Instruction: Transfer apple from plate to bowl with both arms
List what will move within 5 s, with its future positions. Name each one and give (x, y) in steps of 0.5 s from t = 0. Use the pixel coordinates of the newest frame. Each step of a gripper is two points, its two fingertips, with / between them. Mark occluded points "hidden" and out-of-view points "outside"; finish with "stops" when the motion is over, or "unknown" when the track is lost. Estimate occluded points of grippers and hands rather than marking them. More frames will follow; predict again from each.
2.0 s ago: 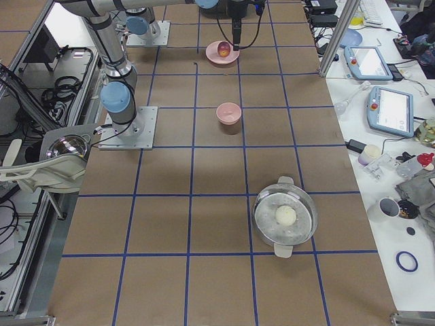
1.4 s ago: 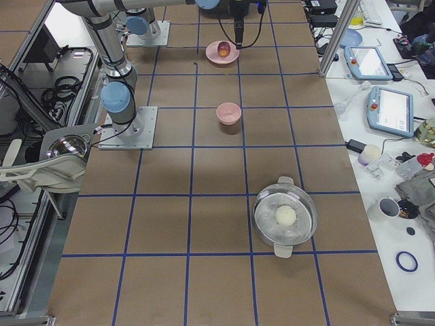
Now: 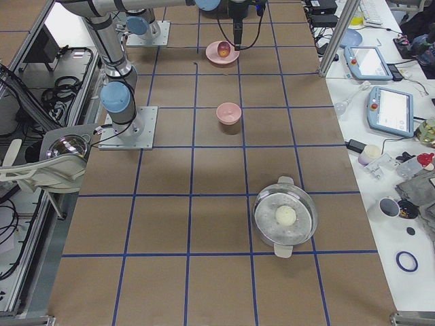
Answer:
small pink bowl: (228, 113) (228, 113) (228, 113) (228, 113) (228, 113) (228, 113) (229, 114) (231, 115) (232, 114) (231, 94) (230, 81)
robot's left gripper: outside outside outside/(235, 3) (235, 22)/(236, 30) (228, 38)/(229, 47) (224, 45)/(225, 54) (223, 48)/(223, 55) (227, 44)/(227, 51) stops
robot's right gripper: (237, 38)/(237, 51) (237, 40)/(237, 53) (241, 57)/(244, 71) (240, 74)/(244, 90) (238, 99)/(240, 115) (234, 119)/(236, 135) (232, 118)/(233, 133) (231, 123)/(232, 131) (232, 125)/(232, 125) (234, 98)/(234, 99) (229, 91)/(229, 91)

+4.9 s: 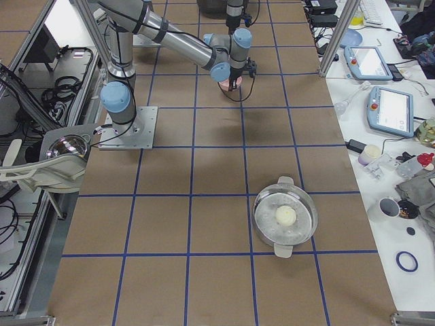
red-yellow apple: hidden hidden hidden hidden (229, 73) (229, 80) (228, 83) stops
robot's left gripper: (229, 46)/(230, 51) (228, 51)/(229, 56) (228, 56)/(230, 61) (228, 62)/(231, 66) (228, 71)/(231, 75) (228, 79)/(231, 83) (228, 76)/(233, 80) (240, 55)/(242, 58) (238, 15)/(239, 21) outside outside
robot's right gripper: (230, 90)/(230, 91) (227, 92)/(227, 93) (233, 85)/(234, 93) (241, 58)/(242, 70) (242, 42)/(243, 54) (245, 37)/(247, 49) stops

